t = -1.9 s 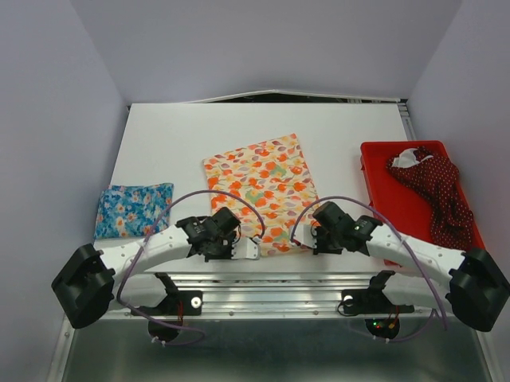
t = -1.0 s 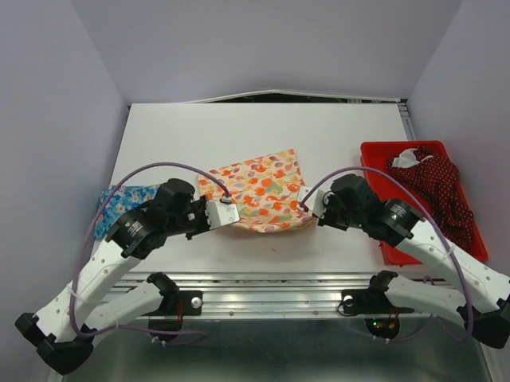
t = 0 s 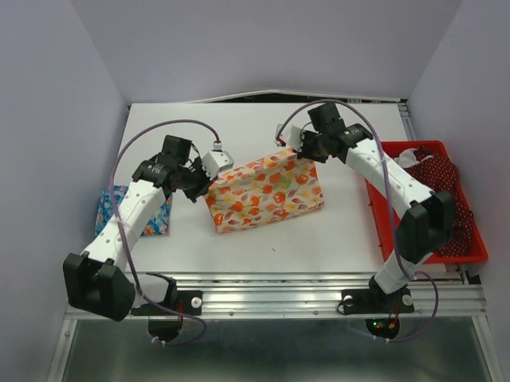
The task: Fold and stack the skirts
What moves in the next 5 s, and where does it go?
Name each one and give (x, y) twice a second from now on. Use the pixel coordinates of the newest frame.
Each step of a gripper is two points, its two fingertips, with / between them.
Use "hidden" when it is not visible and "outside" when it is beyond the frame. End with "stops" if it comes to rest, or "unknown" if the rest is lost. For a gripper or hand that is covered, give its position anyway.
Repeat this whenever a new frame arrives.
orange floral skirt: (265, 193) (261, 185) (260, 181) (260, 186) (264, 194) (267, 197) (267, 197) (267, 197) (265, 197) (260, 197) (259, 198)
robot's left gripper: (208, 191)/(208, 191) (206, 174)/(208, 176) (207, 153)/(213, 159) (217, 174)/(217, 174) (229, 216)/(230, 218) (227, 203)/(227, 204) (234, 217)/(234, 217) (232, 216)/(232, 216) (231, 217)/(231, 217) (227, 214)/(227, 214) (208, 189)/(217, 205)
robot's right gripper: (314, 151)/(314, 151) (293, 152)/(296, 139) (293, 138)/(303, 122) (294, 184)/(303, 176) (301, 164)/(308, 159) (283, 164)/(289, 159) (247, 204)/(254, 204) (235, 213)/(245, 214) (238, 215)/(241, 215) (232, 213)/(235, 213) (232, 216)/(235, 216)

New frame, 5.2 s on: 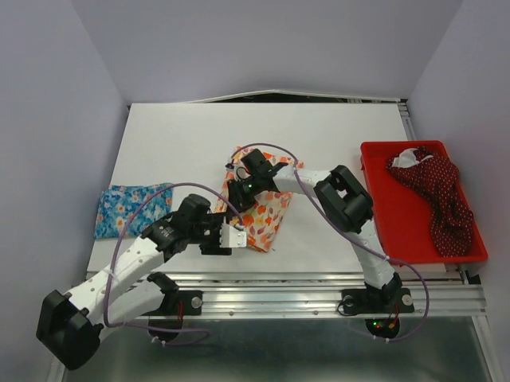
orange floral skirt: (258, 198) (258, 198) (258, 199) (264, 191) (264, 184) (263, 183) (262, 178) (262, 176) (262, 176) (261, 184) (261, 197)
robot's left gripper: (225, 223)/(225, 244) (237, 221)/(234, 234) (241, 231)/(240, 232) (255, 219)/(255, 222) (256, 215)/(256, 223) (246, 196)/(250, 223) (256, 207)/(260, 232) (255, 208)/(261, 229) (251, 218)/(252, 221) (251, 228)/(251, 228) (253, 236)/(253, 236)
robot's right gripper: (227, 216)/(230, 216) (228, 217)/(231, 216) (280, 180)/(294, 184) (288, 219)/(304, 228) (282, 218)/(287, 223) (280, 218)/(280, 218) (277, 212)/(277, 212) (277, 204)/(277, 204) (276, 197)/(280, 208) (285, 146)/(294, 153) (258, 158)/(264, 159)

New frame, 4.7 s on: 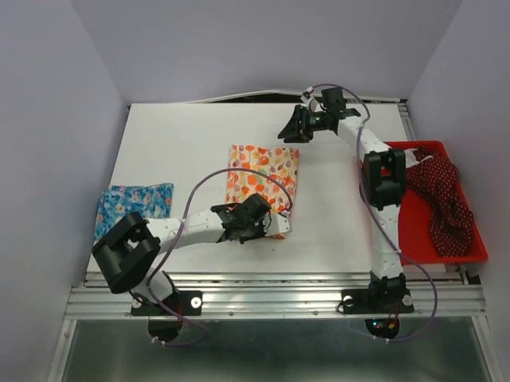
orange floral skirt: (261, 189) (261, 201) (265, 213) (262, 221) (260, 227) (262, 226) (263, 223) (262, 223) (262, 223) (264, 214) (268, 203)
robot's left gripper: (252, 230)/(252, 230) (253, 239)/(253, 239) (259, 226)/(259, 226) (249, 211)/(249, 211) (248, 211)/(248, 211) (247, 214)/(247, 214) (248, 211)/(248, 215) (246, 186)/(248, 202) (238, 174)/(249, 198) (232, 207)/(241, 215) (227, 155)/(245, 166)
robot's right gripper: (277, 137)/(283, 141) (254, 165)/(258, 166) (252, 192)/(254, 191) (248, 213)/(250, 213) (248, 213)/(250, 212) (247, 209)/(249, 209) (251, 176)/(254, 176) (275, 169)/(278, 169) (275, 184)/(278, 182) (274, 210)/(276, 210) (282, 188)/(288, 188)

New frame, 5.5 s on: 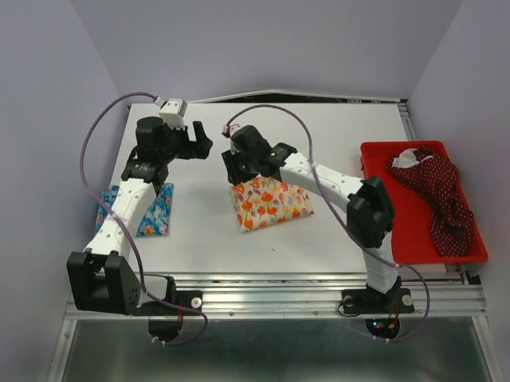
orange floral skirt: (271, 201) (271, 201) (271, 201) (272, 200) (271, 198) (268, 193) (264, 189) (260, 189) (239, 188) (202, 193) (171, 195)
robot's left gripper: (187, 139)/(211, 141) (182, 173)/(204, 169) (183, 178)/(205, 173) (183, 177)/(204, 171) (186, 181)/(207, 175) (210, 188)/(226, 186) (232, 193)/(246, 192) (236, 194)/(247, 191) (228, 187)/(229, 187) (194, 188)/(195, 188) (164, 191)/(165, 191)
robot's right gripper: (232, 177)/(241, 173) (237, 196)/(246, 191) (235, 196)/(249, 188) (230, 194)/(244, 186) (236, 193)/(237, 193) (240, 174)/(240, 174) (232, 175)/(232, 175) (228, 175)/(228, 175) (233, 156)/(254, 159) (256, 153)/(277, 156) (254, 156)/(275, 160)

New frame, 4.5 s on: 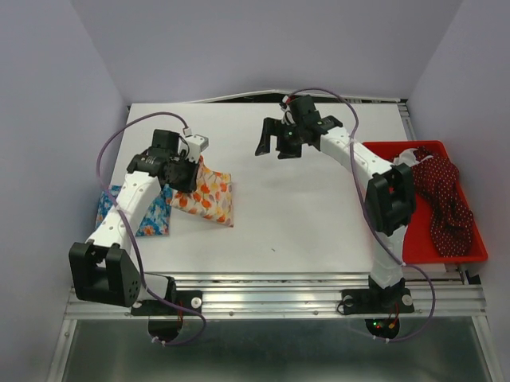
orange floral skirt: (202, 193) (171, 195) (150, 197) (143, 205) (138, 208) (132, 208) stops
dark red polka-dot skirt: (437, 195) (437, 195) (437, 195) (437, 195) (437, 195) (437, 195) (437, 195) (437, 195) (437, 194) (417, 157) (342, 116)
robot's left gripper: (194, 188)/(195, 188) (164, 191)/(165, 191) (142, 188)/(143, 188) (126, 200)/(128, 200) (110, 207)/(114, 208) (93, 200)/(121, 208) (119, 153)/(147, 167) (201, 150)/(222, 166) (204, 151)/(226, 166) (207, 154)/(229, 169) (189, 143)/(212, 150)
robot's right gripper: (256, 153)/(277, 156) (254, 156)/(275, 160) (254, 158)/(275, 161) (254, 163)/(274, 166) (254, 165)/(275, 168) (255, 167)/(276, 168) (282, 155)/(303, 151) (413, 152)/(444, 149) (424, 190)/(442, 187) (439, 137)/(439, 137) (371, 64)/(371, 64)

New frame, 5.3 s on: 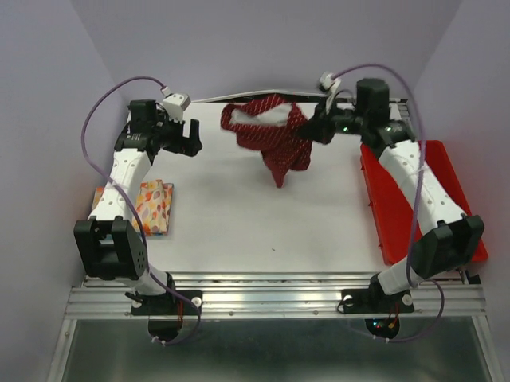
dark red polka-dot skirt: (271, 134) (274, 207) (274, 207) (274, 207) (274, 207) (274, 208) (270, 205) (274, 206) stops
robot's left gripper: (179, 139)/(202, 147) (195, 177)/(208, 188) (234, 199)/(241, 217) (240, 198)/(244, 213) (239, 198)/(243, 216) (241, 205)/(243, 214) (220, 191)/(220, 191) (229, 206)/(229, 206) (235, 204)/(235, 204) (234, 204)/(234, 204) (225, 197)/(225, 197)
robot's right gripper: (299, 129)/(299, 129) (302, 201)/(304, 198) (310, 203)/(323, 189) (304, 200)/(319, 192) (298, 200)/(309, 194) (301, 201)/(301, 201) (312, 201)/(312, 201) (320, 198)/(332, 186) (295, 182)/(302, 179) (289, 195)/(296, 192) (306, 191)/(306, 191)

